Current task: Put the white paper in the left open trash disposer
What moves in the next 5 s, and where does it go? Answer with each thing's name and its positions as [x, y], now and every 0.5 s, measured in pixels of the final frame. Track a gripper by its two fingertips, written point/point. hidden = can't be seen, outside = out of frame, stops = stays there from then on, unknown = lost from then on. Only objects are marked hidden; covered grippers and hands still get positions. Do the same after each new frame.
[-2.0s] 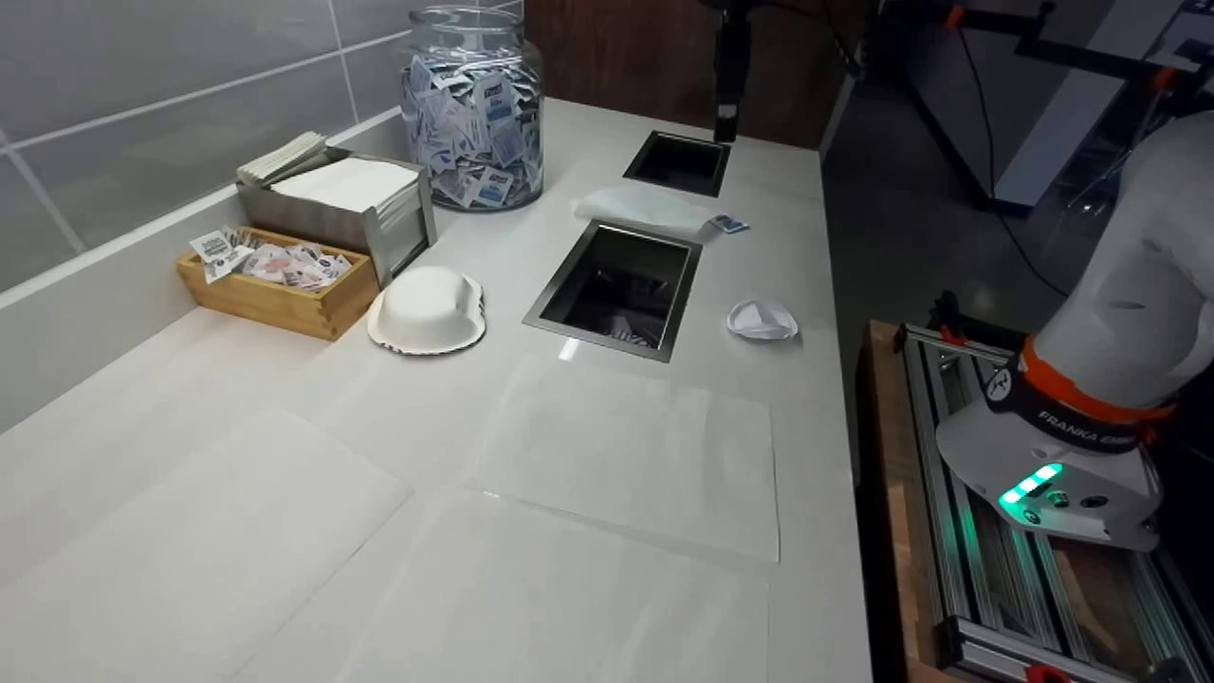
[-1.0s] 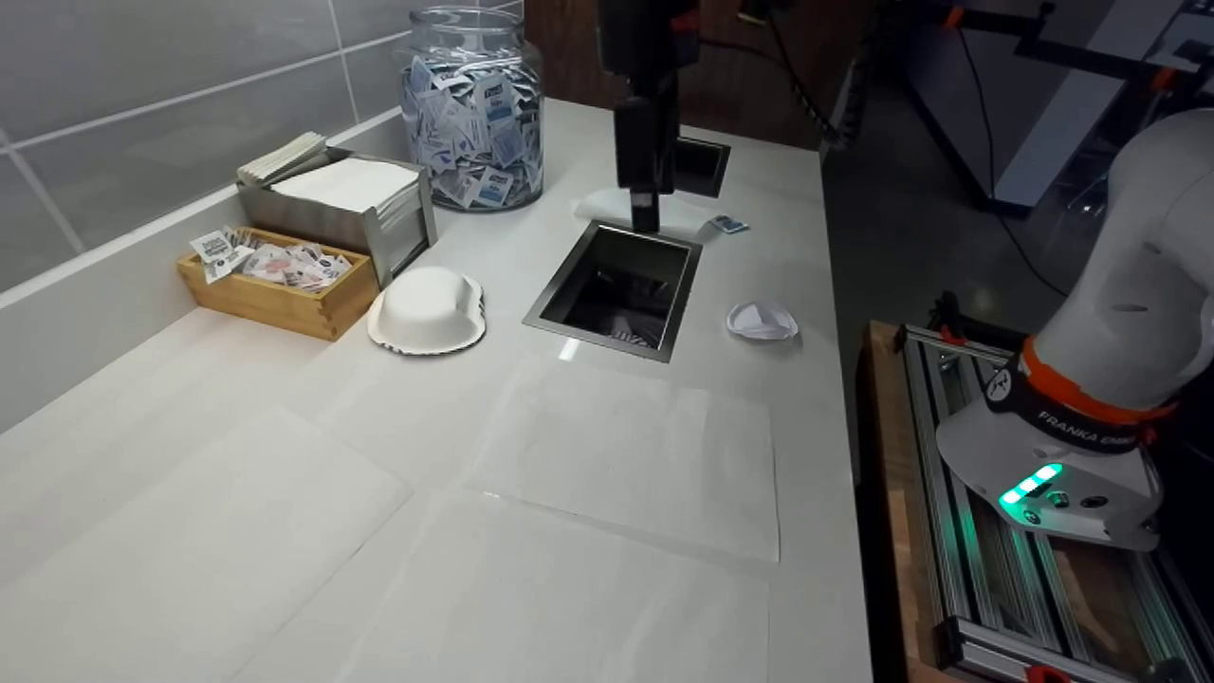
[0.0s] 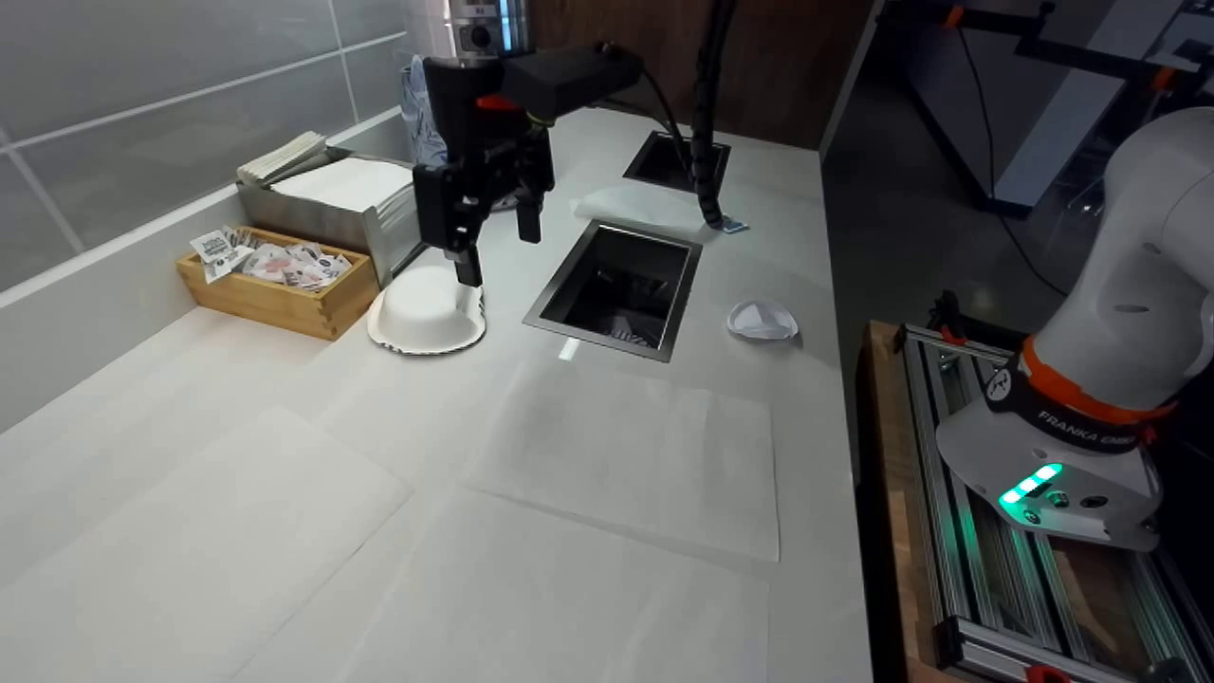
white paper bowl: [427, 311] [427, 311] [427, 311] [427, 311] [427, 311] [427, 311] [427, 311] [427, 311] [428, 310] [432, 300] [438, 276]
gripper: [529, 240]/[476, 280] [528, 236]/[473, 275] [509, 264]/[441, 298] [477, 278]/[403, 306] [463, 276]/[389, 302] [467, 282]/[393, 306] [468, 290]/[395, 312] [467, 300]/[395, 321] [446, 306]/[406, 317] [439, 306]/[421, 311] [446, 293]/[437, 296]

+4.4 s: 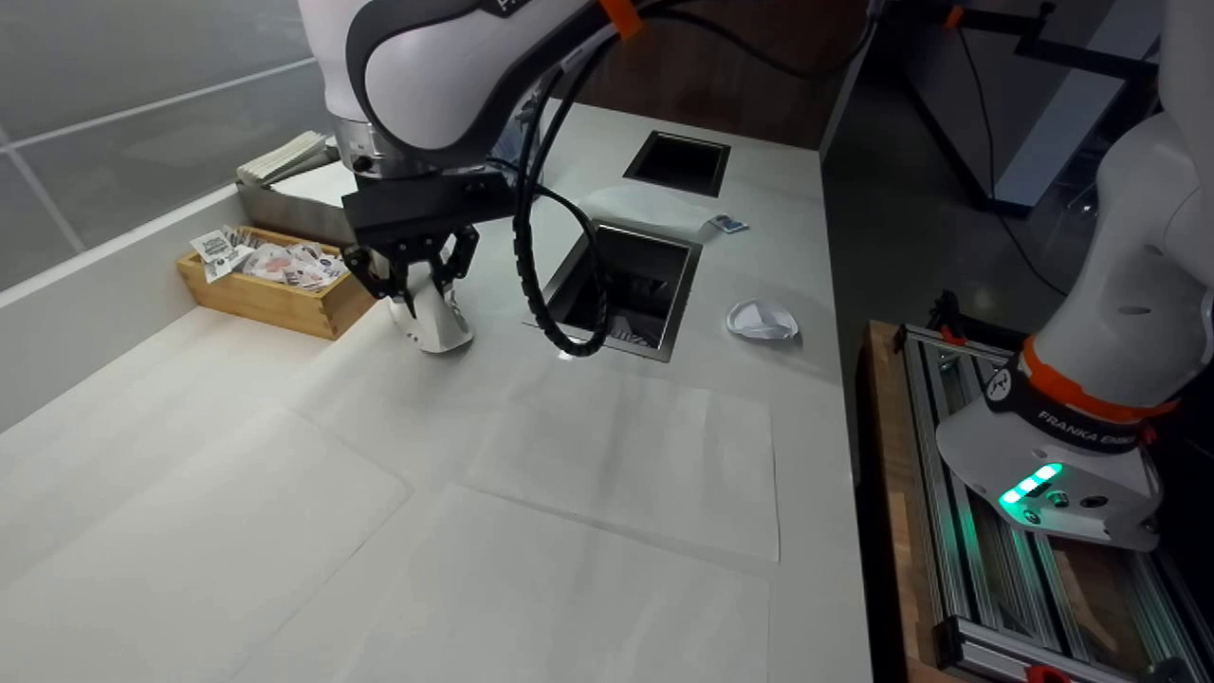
white paper bowl: [431, 305] [437, 281] [447, 278] [463, 302] [461, 302] [457, 297] [458, 291] [459, 285] stops
gripper: [440, 306]/[416, 313] [443, 300]/[434, 303] [459, 264]/[434, 270] [486, 258]/[420, 277] [489, 271]/[419, 289] [478, 270]/[421, 284] [466, 271]/[436, 279] [456, 275]/[448, 277] [465, 265]/[444, 272] [503, 229]/[444, 249] [520, 266]/[456, 295]

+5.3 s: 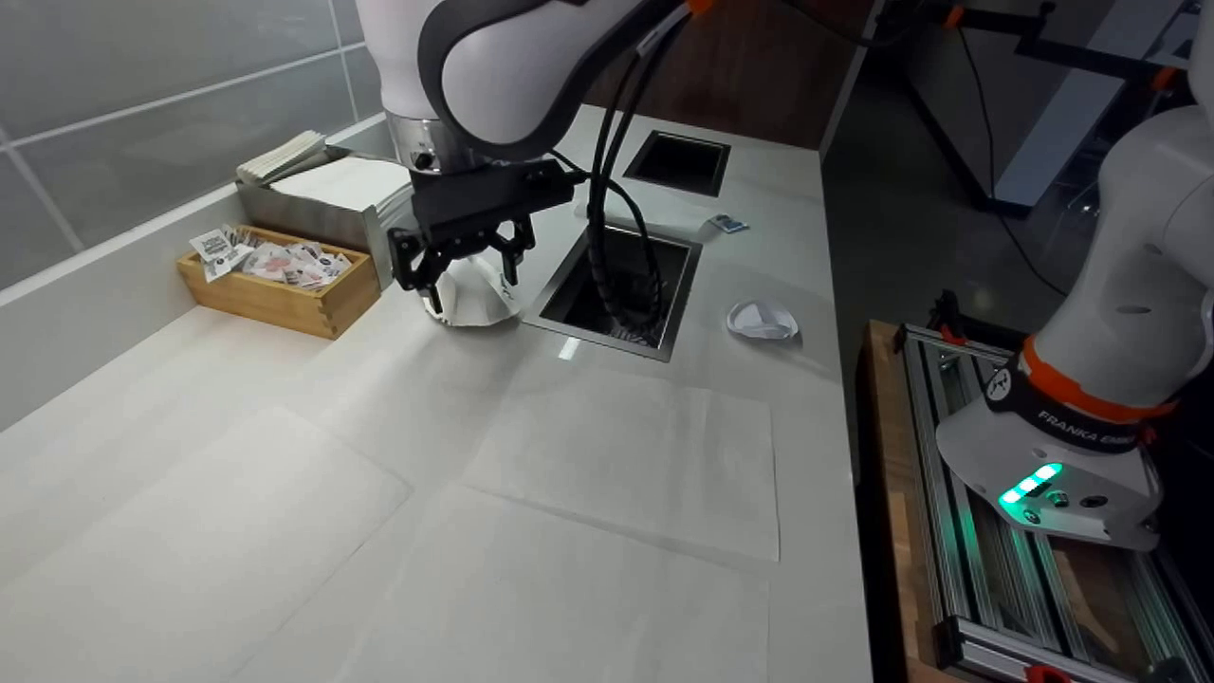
white paper bowl: [467, 286] [469, 294] [470, 294] [470, 290] [468, 288] [460, 285] [458, 282] [457, 279] [495, 247] [541, 209] [581, 269]
gripper: [509, 281]/[442, 307] [498, 293]/[442, 315] [482, 305]/[461, 313] [476, 308]/[468, 311] [481, 288]/[443, 303] [485, 242]/[417, 261] [481, 270]/[429, 286] [463, 283]/[447, 289] [463, 272]/[456, 274] [536, 216]/[529, 217] [612, 240]/[605, 242]

